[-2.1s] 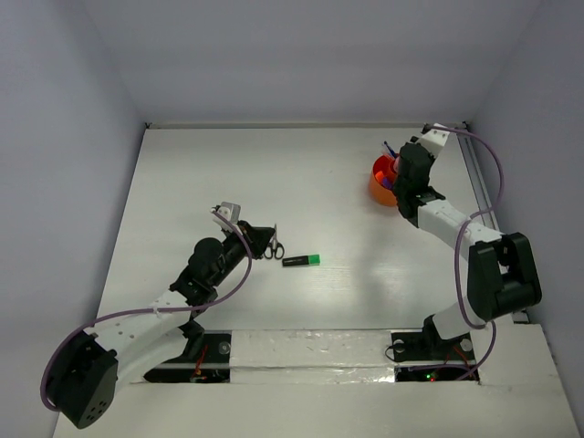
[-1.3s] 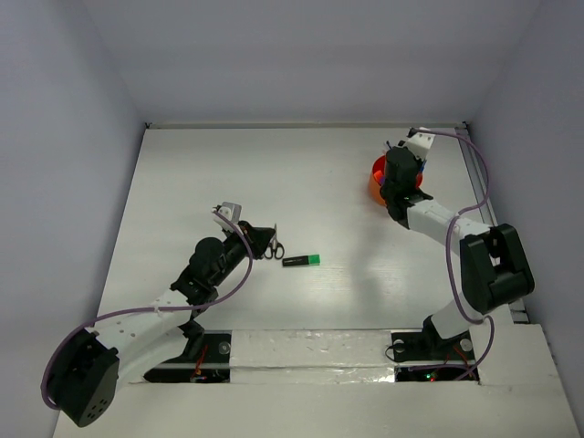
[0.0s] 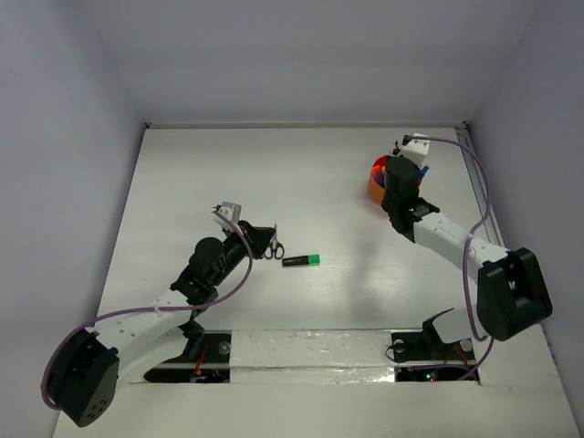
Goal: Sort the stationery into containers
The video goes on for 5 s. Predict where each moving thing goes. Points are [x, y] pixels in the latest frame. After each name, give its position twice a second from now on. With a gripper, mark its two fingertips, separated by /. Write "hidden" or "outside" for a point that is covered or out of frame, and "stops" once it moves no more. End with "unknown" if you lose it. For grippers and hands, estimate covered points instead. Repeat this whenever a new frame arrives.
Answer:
black highlighter with green cap: [301, 261] [301, 261] [301, 261] [303, 255] [304, 253] [304, 254] [310, 246] [360, 197] [386, 179] [389, 185] hidden
robot's right gripper: [397, 163]/[401, 164] [314, 235]/[321, 234] [297, 271]/[309, 269] [296, 246]/[311, 244] [295, 239]/[306, 237] [292, 243]/[303, 238] [299, 238]/[305, 235] [371, 153]/[379, 154] [401, 147]/[409, 149] [400, 154]/[408, 156] [403, 164]/[411, 167]

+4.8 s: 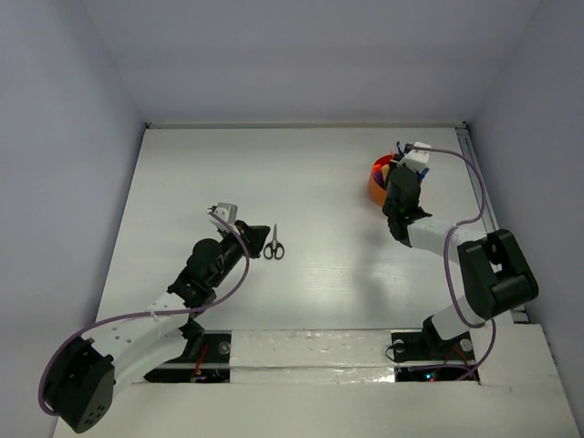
black highlighter with green cap: hidden [390, 187] [389, 190] hidden hidden hidden hidden hidden [413, 188] stops
robot's left gripper: [266, 226]/[268, 226] [267, 226]/[269, 227] [268, 226]/[270, 227] [268, 227]/[271, 227] [269, 227]/[271, 227] [269, 226]/[271, 227] [270, 227]/[272, 228] [271, 227]/[273, 228] [270, 228]/[272, 228] [247, 219]/[249, 219] [233, 219]/[236, 219]
robot's right gripper: [401, 163]/[408, 165] [402, 168]/[410, 171] [392, 183]/[399, 184] [391, 186]/[408, 191] [398, 183]/[416, 188] [387, 191]/[403, 194] [398, 192]/[414, 196] [403, 189]/[419, 194] [380, 189]/[380, 189] [282, 243]/[284, 242] [261, 256]/[266, 250]

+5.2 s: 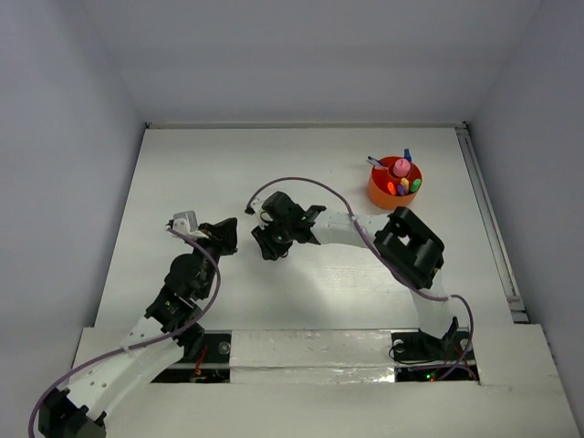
black-handled scissors: [276, 244] hidden [279, 211] [281, 218] [284, 230] [286, 239] [284, 239] [290, 246] [292, 247] [298, 243] [333, 209]
robot's left gripper: [231, 218]/[234, 218] [227, 218]/[231, 218] [225, 219]/[233, 218] [246, 221]/[264, 219] [264, 221]/[275, 219] [277, 214]/[278, 214] [275, 208]/[277, 208] [287, 215]/[289, 215] [291, 218]/[292, 219] [290, 217]/[291, 217] [259, 203]/[278, 210]
robot's right gripper: [264, 258]/[269, 253] [267, 249]/[268, 248] [277, 244]/[277, 244] [279, 240]/[279, 240] [284, 250]/[284, 250] [284, 253]/[284, 253] [289, 255]/[294, 248] [294, 234]/[301, 222] [288, 238]/[292, 227] [285, 240]/[285, 240] [297, 211]/[297, 211]

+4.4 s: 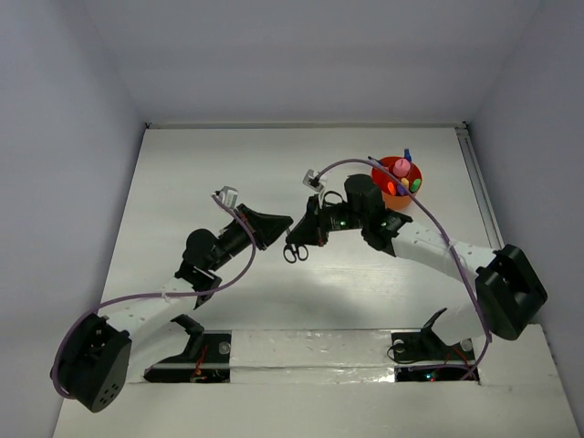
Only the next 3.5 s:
black-handled scissors: [294, 247] [329, 214] [363, 180] [379, 168] [381, 168] [381, 172] [382, 179] [382, 180]
robot's left gripper: [291, 217]/[292, 218] [265, 205]/[282, 213] [253, 209]/[274, 213] stops
robot's right gripper: [285, 240]/[285, 240] [292, 219]/[292, 219] [355, 164]/[355, 164] [379, 160]/[379, 160] [379, 157]/[379, 157] [379, 164]/[383, 163] [382, 153]/[387, 152] [419, 155]/[419, 155]

